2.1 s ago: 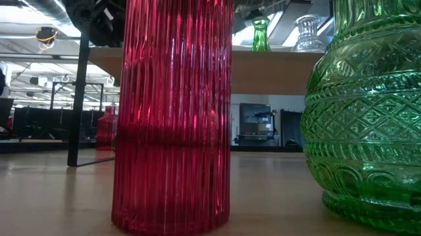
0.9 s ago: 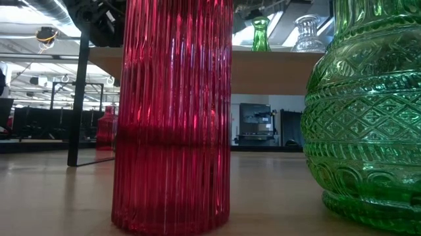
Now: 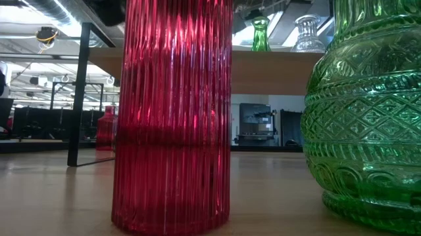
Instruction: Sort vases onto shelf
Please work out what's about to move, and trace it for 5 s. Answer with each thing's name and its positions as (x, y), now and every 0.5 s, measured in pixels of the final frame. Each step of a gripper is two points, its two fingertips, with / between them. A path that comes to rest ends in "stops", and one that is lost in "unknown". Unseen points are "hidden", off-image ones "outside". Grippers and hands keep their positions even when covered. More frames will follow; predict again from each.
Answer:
black robot gripper: outside outside (104, 79)/(128, 76) (102, 104)/(120, 103) (102, 107)/(116, 104) (101, 110)/(114, 108) (101, 111)/(113, 111) (111, 80)/(121, 79) (125, 37)/(134, 34) outside outside

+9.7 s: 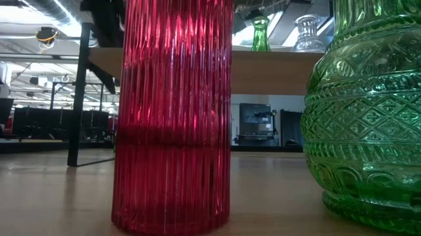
black robot gripper: (114, 94)/(135, 92) (117, 106)/(134, 104) (119, 118)/(133, 117) (119, 114)/(130, 113) (126, 62)/(136, 60) outside outside outside outside outside outside

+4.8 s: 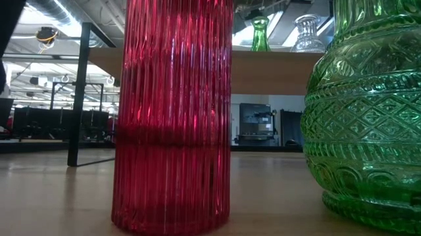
squat green glass bottle: hidden hidden hidden hidden hidden hidden hidden (232, 42) (235, 39) (243, 36) (243, 35)
slim green glass vase: (261, 39) (261, 39) (261, 39) (261, 39) (261, 39) (261, 39) (267, 39) (276, 38) (279, 38) (285, 37) (287, 36)
black robot gripper: outside outside outside outside outside outside outside (222, 23)/(235, 24) (225, 19)/(241, 20) (229, 12)/(251, 15) outside

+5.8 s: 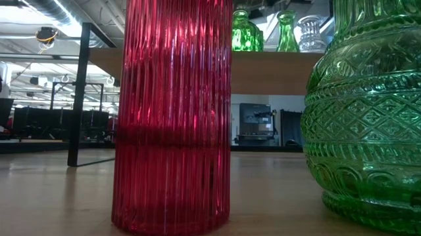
slim green glass vase: (287, 36) (287, 36) (287, 36) (287, 36) (287, 36) (287, 36) (290, 37) (280, 37) (269, 39) (265, 43) (259, 31)
black robot gripper: outside outside outside outside outside outside (282, 19)/(294, 16) (275, 20)/(286, 18) (269, 22)/(278, 20) (268, 31)/(277, 28) (264, 17)/(272, 13)

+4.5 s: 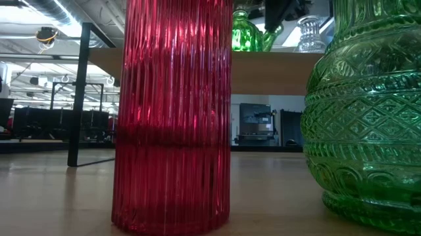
slim green glass vase: (265, 43) (259, 31) (255, 35) (263, 41) (279, 48) (274, 47) (270, 46) (268, 46) (267, 45) stops
black robot gripper: (268, 31)/(277, 28) (264, 17)/(272, 13) (258, 22)/(267, 18) (265, 27)/(273, 23) (280, 34)/(287, 30) (275, 34)/(283, 30) (271, 33)/(279, 29) (269, 31)/(277, 27) (266, 29)/(275, 25) outside outside

